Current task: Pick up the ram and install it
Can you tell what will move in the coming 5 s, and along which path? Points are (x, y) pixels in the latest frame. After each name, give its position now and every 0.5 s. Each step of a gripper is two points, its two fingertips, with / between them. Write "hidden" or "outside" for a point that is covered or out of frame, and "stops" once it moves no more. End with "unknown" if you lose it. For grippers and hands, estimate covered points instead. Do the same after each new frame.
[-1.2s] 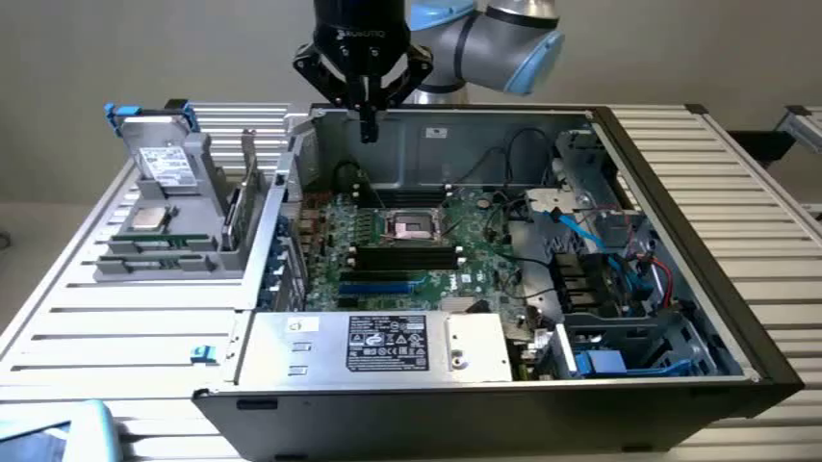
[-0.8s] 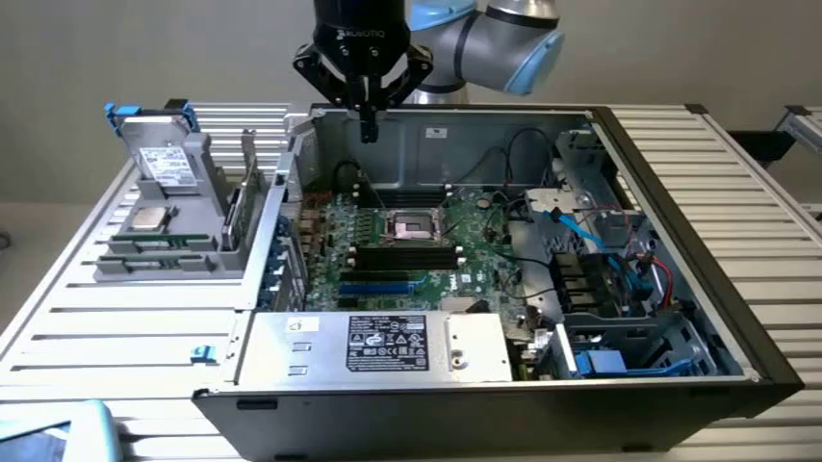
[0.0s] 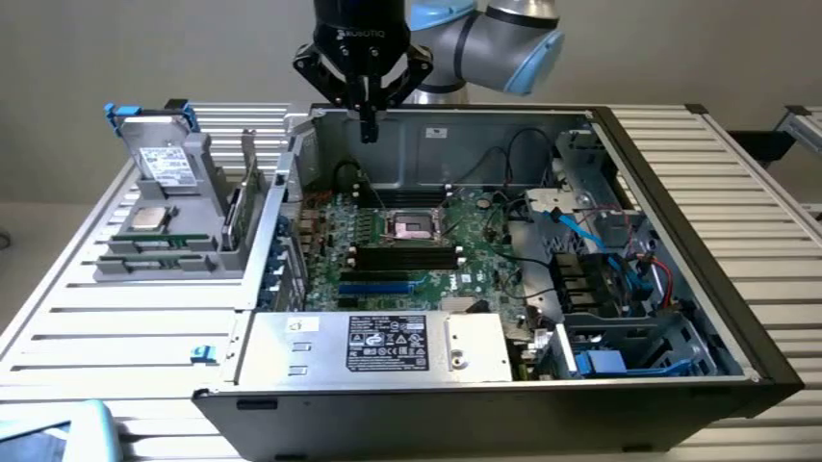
gripper: (371, 136)/(370, 136) (364, 136)/(363, 136) (345, 136)/(344, 136) (324, 136)/(323, 136) (305, 136)/(304, 136) (286, 136)/(285, 136) (267, 137)/(267, 136) (246, 137)/(245, 136) (225, 137)/(224, 137) (203, 138)/(202, 138) (182, 140)/(181, 140)

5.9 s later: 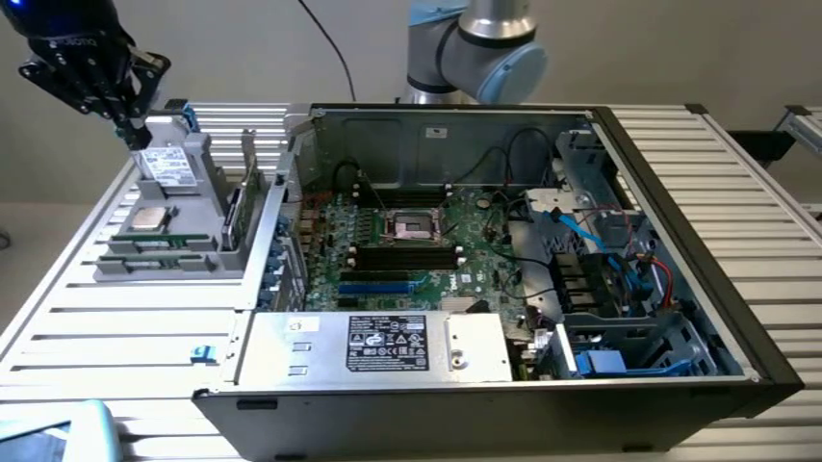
gripper: (145, 143)/(144, 143) (125, 145)/(124, 145) (105, 146)/(104, 146) (87, 146)/(86, 146) (78, 146)/(77, 146) stops

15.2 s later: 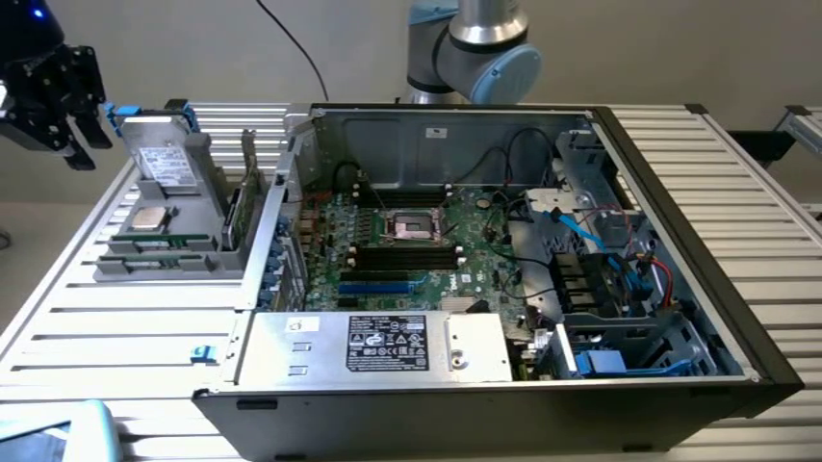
gripper: (101, 148)/(85, 167) (106, 154)/(91, 173) (109, 164)/(93, 184) (113, 169)/(98, 189) (117, 173)/(102, 192) (122, 179)/(108, 198) (130, 185)/(116, 204) (134, 190)/(120, 210) (137, 196)/(124, 216) (140, 202)/(127, 221) (143, 207)/(131, 226)

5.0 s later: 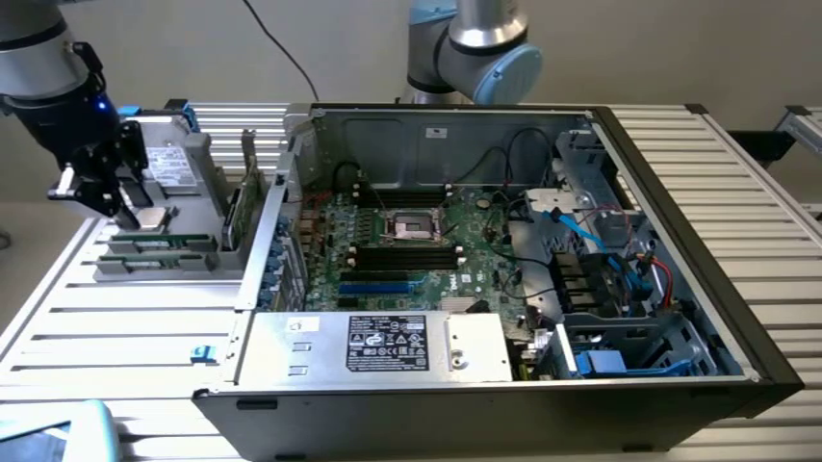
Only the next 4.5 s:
gripper: (143, 207)/(131, 226) (147, 212)/(134, 232) (150, 217)/(138, 237) (155, 222)/(143, 242) (158, 229)/(146, 249) (161, 235)/(150, 254) (165, 239)/(154, 259) (167, 244)/(157, 263) (170, 248)/(159, 268) (171, 250)/(160, 269)

